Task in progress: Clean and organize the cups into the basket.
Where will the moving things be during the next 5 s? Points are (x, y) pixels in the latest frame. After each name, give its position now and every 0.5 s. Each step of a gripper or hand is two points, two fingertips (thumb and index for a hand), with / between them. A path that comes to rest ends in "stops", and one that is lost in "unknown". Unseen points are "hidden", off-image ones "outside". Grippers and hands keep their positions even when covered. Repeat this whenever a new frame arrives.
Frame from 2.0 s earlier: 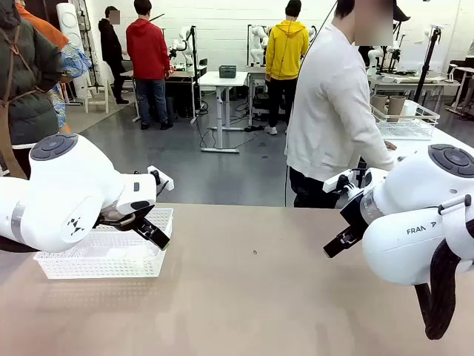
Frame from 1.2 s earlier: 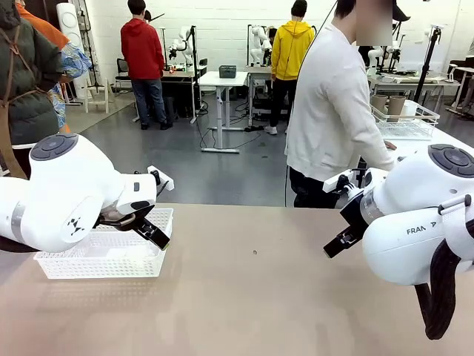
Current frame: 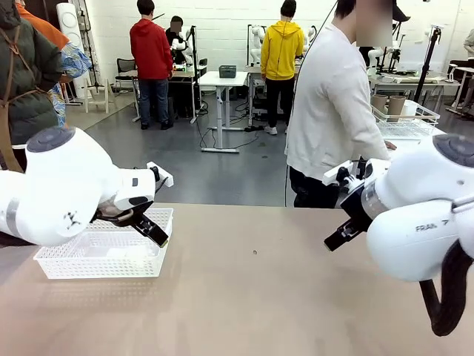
brown cup: (378, 108) hidden hidden (378, 108) (378, 108) hidden hidden hidden (397, 72) (415, 91) (416, 99)
blue towel: hidden hidden (424, 165) (425, 160) (397, 143) (389, 106) (398, 86) (401, 96) (401, 85) (407, 107) (407, 118)
hand on the left: outside outside outside (428, 143)/(434, 144) (426, 116)/(432, 115) (394, 108)/(400, 103) (397, 98)/(404, 93) (398, 106)/(405, 102) (398, 83)/(406, 77) (408, 103)/(419, 103) (409, 115)/(418, 120)
hand on the right: (388, 148)/(397, 148) (387, 148)/(396, 148) (385, 149)/(396, 148) outside (395, 107)/(404, 105) (398, 89)/(409, 86) outside outside (390, 68)/(403, 59) (405, 87)/(414, 80) (403, 97)/(413, 90)
robot's left gripper: (163, 245)/(140, 228) (134, 201)/(112, 179) (128, 188)/(105, 167) (114, 168)/(97, 167) (71, 136)/(74, 168) (32, 126)/(34, 167) outside outside outside stops
robot's right gripper: (353, 231)/(328, 248) (418, 203)/(385, 224) (443, 201)/(408, 224) (449, 200)/(429, 201) (459, 220)/(473, 193) outside outside outside stops

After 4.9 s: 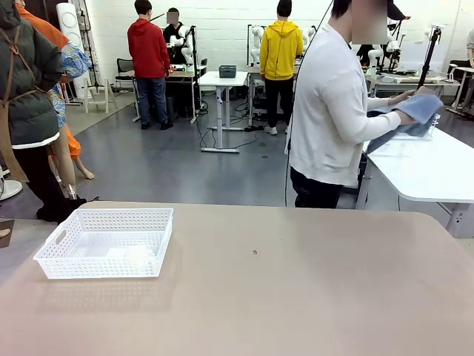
brown cup: (418, 100) (407, 94) hidden hidden hidden hidden (418, 96) (408, 106) (404, 124) (384, 239) (388, 258)
blue towel: (408, 118) (403, 117) (399, 120) (396, 122) (395, 121) (405, 104) (413, 120) (422, 154) (424, 162) stops
hand on the left: (411, 113)/(421, 119) (400, 123)/(409, 126) (400, 119)/(408, 122) (400, 115)/(408, 117) (402, 109)/(410, 110) (410, 97)/(422, 94) (419, 111)/(427, 113) (424, 138)/(429, 145) (401, 132)/(413, 134) (368, 236)/(372, 262) (379, 244)/(381, 266)
hand on the right: (405, 98)/(416, 91) (393, 96)/(401, 85) (391, 98)/(400, 90) (390, 101)/(398, 96) (390, 103)/(397, 101) outside (406, 99)/(416, 87) (396, 109)/(405, 99) (393, 120)/(401, 113) (399, 145)/(412, 145) (400, 146)/(416, 148)

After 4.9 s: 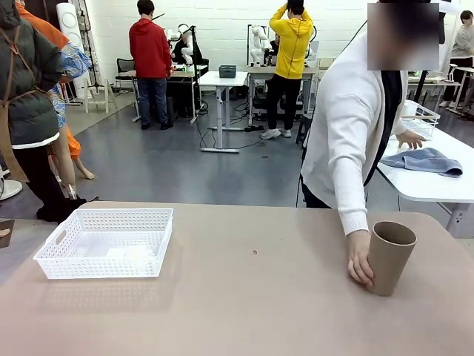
light green cup: hidden hidden hidden hidden hidden hidden hidden hidden hidden (382, 82) (402, 76)
blue towel: (424, 162) (424, 162) (421, 161) (419, 161) (394, 119) (401, 113) (399, 109) (398, 106) (398, 106) (399, 104) (409, 87)
hand on the left: (372, 257)/(373, 282) (409, 191)/(415, 203) (415, 175)/(421, 185) (421, 159)/(427, 167) (413, 112)/(419, 115) (393, 120)/(398, 121) (395, 115)/(401, 116) (396, 111)/(403, 112) (395, 111)/(402, 112) (396, 109)/(403, 111) (404, 93)/(412, 92)
hand on the right: (400, 146)/(416, 148) (400, 146)/(415, 148) (391, 142)/(400, 142) (382, 139)/(386, 135) (404, 87)/(412, 76) (432, 89)/(437, 93) outside outside outside (378, 75)/(380, 66) (398, 68)/(415, 60)
robot's left gripper: outside outside outside outside (2, 160)/outside (6, 196)/outside (23, 214)/outside (49, 217)/(6, 222) (47, 219)/(4, 222) (49, 228)/(6, 232) (53, 230)/(11, 234)
robot's right gripper: outside outside outside outside outside (470, 260)/outside (470, 261)/outside (470, 261)/outside (467, 261)/outside (448, 270)/(470, 310) (418, 254)/(433, 291)

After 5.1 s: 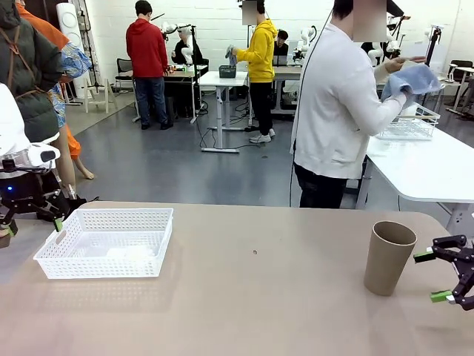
light green cup: (407, 75) hidden (421, 97) (424, 93) (424, 99) (426, 103) (421, 106) (419, 102) (416, 100) (407, 90) hidden
blue towel: (411, 83) (420, 103) (416, 112) (422, 109) (423, 116) (420, 115) (418, 122) (416, 120) (413, 117) (414, 102) (401, 116)
hand on the left: (405, 89)/(414, 88) (410, 104)/(421, 107) (411, 112)/(422, 116) (415, 110)/(426, 113) (416, 113)/(427, 117) (416, 116)/(428, 122) (411, 119)/(424, 125) (406, 118)/(417, 122) (407, 117)/(419, 121) (407, 111)/(416, 111) (403, 105)/(408, 110)
hand on the right: (403, 66)/(424, 59) (403, 88)/(416, 82) (409, 94)/(420, 87) (410, 94)/(419, 85) (413, 95)/(425, 87) (414, 99)/(425, 90) (410, 102)/(422, 95) (407, 101)/(417, 92) (402, 100)/(412, 92) (392, 91)/(400, 84) (405, 97)/(421, 98)
robot's left gripper: (54, 230)/(12, 234) (57, 229)/(15, 233) (57, 230)/(15, 234) (60, 233)/(19, 236) (65, 242)/(24, 245) (56, 247)/(16, 248) (60, 247)/(22, 247) (61, 250)/(23, 250) (62, 253)/(25, 254) (56, 261)/(28, 262) (52, 262)/(33, 262)
robot's right gripper: (416, 260)/(431, 296) (424, 261)/(435, 292) (420, 261)/(432, 292) (415, 263)/(427, 294) (411, 260)/(419, 286) (405, 256)/(412, 280) (398, 253)/(404, 275) (388, 253)/(395, 274) (376, 255)/(384, 276) (374, 258)/(380, 273) (373, 258)/(378, 274)

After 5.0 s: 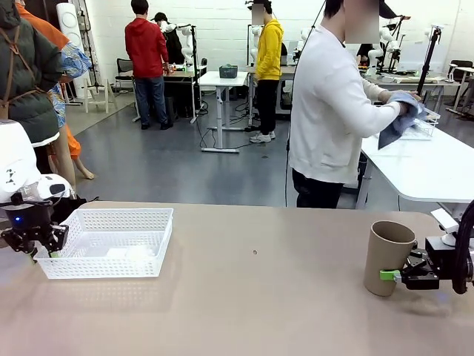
white perforated plastic basket: (108, 243) (105, 243) (107, 241) (145, 244) (186, 248) (216, 244) (230, 243) (225, 247) stops
brown cup: (388, 258) (388, 258) (390, 257) (399, 215) (433, 150) (442, 138) (447, 131) (447, 131) (447, 131) (383, 140) (312, 165)
blue towel: (401, 116) (396, 124) (388, 131) (385, 137) (390, 137) (390, 135) (391, 134) (394, 136) (395, 137) hidden (394, 136)
hand on the left: (403, 105)/(408, 110) (396, 112)/(400, 118) (390, 119)/(394, 125) (391, 122)/(395, 128) (394, 122)/(398, 127) (394, 120)/(399, 126) (396, 120)/(401, 125) (398, 122)/(403, 127) (399, 124)/(403, 129) outside outside
hand on the right: (405, 97)/(421, 98) (395, 103)/(405, 101) (382, 110)/(390, 108) (391, 111)/(398, 112) (390, 112)/(397, 112) (391, 109)/(399, 110) (392, 108)/(400, 109) (391, 110)/(398, 110) (389, 113)/(396, 112) outside outside
robot's left gripper: (52, 262)/(33, 262) (43, 262)/(42, 262) (46, 261)/(44, 261) (82, 258)/(80, 258) (126, 265)/(124, 265) (169, 265)/(167, 265) (175, 260)/(174, 260) (170, 264)/(168, 264) stops
robot's right gripper: (373, 258)/(378, 274) (373, 263)/(375, 268) (375, 255)/(382, 274) (383, 218)/(388, 239) (415, 155)/(415, 171) (437, 131)/(433, 144) (437, 133)/(432, 145) (437, 133)/(432, 145) (437, 133)/(432, 145) (381, 146)/(379, 164) (303, 170)/(302, 189)

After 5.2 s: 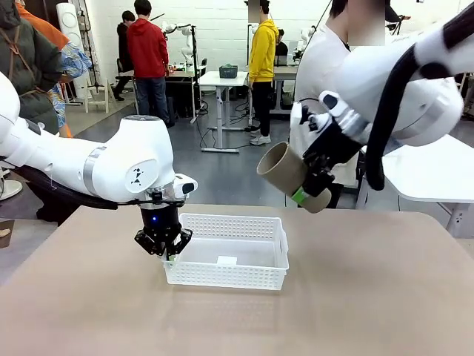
brown cup: (293, 177) (265, 200) (253, 227) (247, 246) (248, 254) (248, 248) (249, 237) stops
light green cup: hidden hidden hidden hidden hidden (421, 95) hidden (421, 102) (414, 112) (397, 156) (376, 219)
blue towel: (394, 136) (392, 137) (387, 137) hidden hidden (409, 114) (409, 107) (417, 127) (422, 155) (422, 163) (422, 163)
hand on the left: outside outside outside outside outside outside (406, 108)/(416, 111) (417, 129)/(424, 134) (417, 143)/(419, 152) (395, 172)/(395, 189) (365, 222)/(365, 246)
hand on the right: outside outside outside outside outside outside outside (408, 107)/(418, 91) (400, 114)/(410, 102) (396, 127)/(406, 121) (397, 142)/(408, 141)
robot's right gripper: (294, 181)/(294, 200) (266, 201)/(266, 220) (256, 234)/(256, 253) (248, 243)/(249, 264) (246, 238)/(246, 259) (269, 148)/(267, 166) (374, 136)/(381, 152) (440, 163)/(452, 183) (461, 178)/(473, 198) stops

